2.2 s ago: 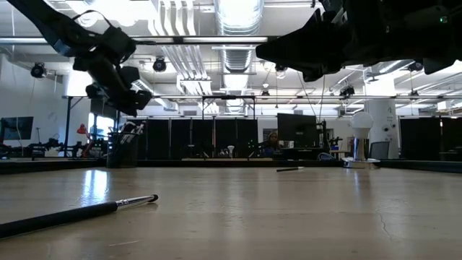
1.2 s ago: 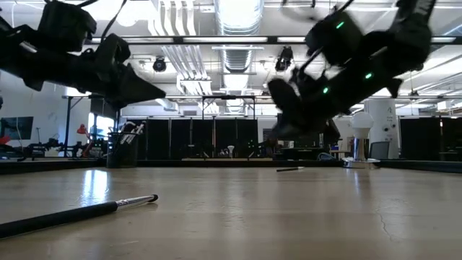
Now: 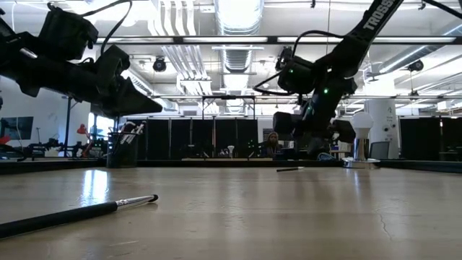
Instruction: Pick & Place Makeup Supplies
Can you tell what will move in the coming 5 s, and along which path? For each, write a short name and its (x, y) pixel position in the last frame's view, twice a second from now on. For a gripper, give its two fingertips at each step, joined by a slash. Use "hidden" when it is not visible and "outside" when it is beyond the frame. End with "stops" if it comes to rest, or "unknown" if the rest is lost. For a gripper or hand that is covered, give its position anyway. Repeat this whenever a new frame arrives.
thin black makeup brush: (290, 169) (291, 169) (298, 169) (296, 156) (284, 137) (273, 117) (250, 63) (230, 20) (232, 15) (229, 18) (214, 40)
robot's left gripper: (160, 108)/(160, 108) (160, 109)/(160, 109) (157, 115)/(157, 115) (156, 118)/(157, 115) (157, 116)/(158, 112) (164, 89)/(163, 83) (174, 52)/(171, 43) (213, 15)/(209, 5) (219, 1)/outside outside (225, 10)/(225, 10)
robot's right gripper: (297, 152)/(307, 153) (292, 170)/(302, 169) (285, 170)/(287, 170) (285, 171)/(286, 171) (282, 152)/(283, 152) (264, 113)/(265, 114) (241, 29)/(242, 30) outside outside outside outside

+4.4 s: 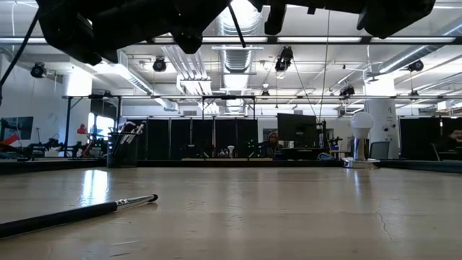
thin black makeup brush: (232, 13) (217, 36) (202, 58) (155, 107) (136, 111) (126, 130) (124, 134) (123, 138) (122, 142) stops
robot's left gripper: outside outside (206, 53)/(206, 53) (161, 91)/(161, 90) (139, 93)/(140, 93) (131, 112)/(132, 112) (128, 118)/(132, 119) (126, 117)/(130, 118) (147, 109)/(148, 109) (115, 109)/(115, 109) (116, 135)/(116, 135)
robot's right gripper: outside outside outside outside outside outside outside (221, 6)/(221, 6) (213, 53)/(213, 53) (229, 67)/(229, 67) (234, 62)/(234, 62)

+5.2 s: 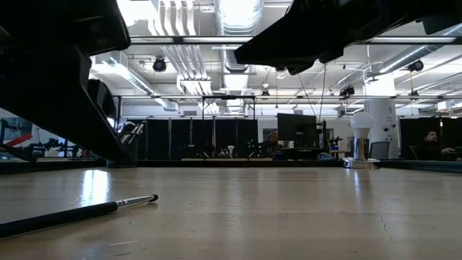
black makeup brush with silver ferrule: (74, 215) (74, 215) (74, 215) (71, 214) (83, 189) (126, 132) (156, 76) (165, 61) (174, 64) (180, 62) (188, 54)
robot's left gripper: (116, 150)/(113, 148) (139, 175)/(137, 174) (147, 178)/(148, 176) (143, 194)/(143, 195) (127, 193)/(127, 193) (157, 93)/(157, 93) (180, 19)/(180, 19) (191, 6)/(191, 6) (193, 4)/(193, 4) outside outside
robot's right gripper: (236, 59)/(236, 59) (237, 58)/(237, 58) (237, 58)/(237, 58) (237, 58)/(237, 58) (237, 59)/(237, 59) (237, 74)/(237, 74) (199, 87)/(206, 97) (166, 66)/(179, 84) (176, 80)/(187, 95) (171, 55)/(184, 76) (168, 67)/(171, 71)

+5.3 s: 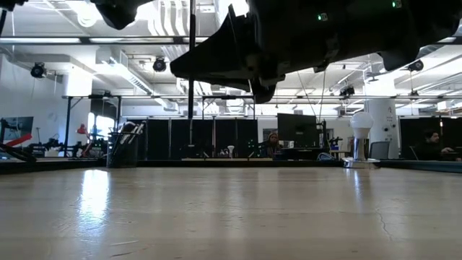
black makeup brush with silver ferrule: (192, 56) (191, 52) (189, 47) (184, 38) (168, 55) (146, 88) (126, 115) (127, 130) (124, 140) stops
robot's left gripper: outside outside (199, 15)/outside outside (186, 35)/(186, 35) (153, 70)/(153, 70) (130, 96)/(130, 96) (133, 110)/(133, 110) (129, 115)/(132, 115) (128, 111)/(132, 111) (131, 95)/(134, 94)
robot's right gripper: (173, 71)/(173, 71) (172, 58)/(173, 59) (171, 55)/(171, 55) (172, 57)/(176, 62) (174, 70)/(179, 75) (177, 76)/(177, 76) (177, 77)/(177, 77) (177, 77)/(177, 77) (178, 77)/(178, 77) (174, 82)/(174, 82) (171, 105)/(171, 105)

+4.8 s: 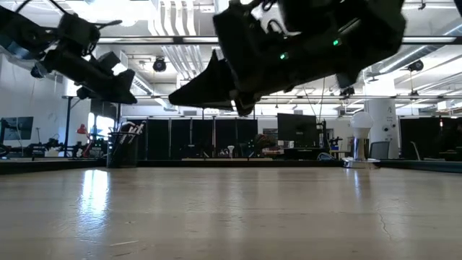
robot's left gripper: (130, 102)/(134, 102) (136, 83)/(136, 83) (142, 68)/(142, 68) (144, 65)/(144, 65) (141, 63)/(141, 63) (135, 66)/(135, 66) (121, 71)/(121, 71) (120, 75)/(120, 75) stops
robot's right gripper: (170, 99)/(170, 99) (184, 108)/(184, 108) (225, 83)/(225, 83) (302, 64)/(302, 64) (341, 61)/(341, 61) (354, 68)/(354, 68) (355, 73)/(355, 73) (356, 72)/(356, 72) (355, 76)/(355, 76) stops

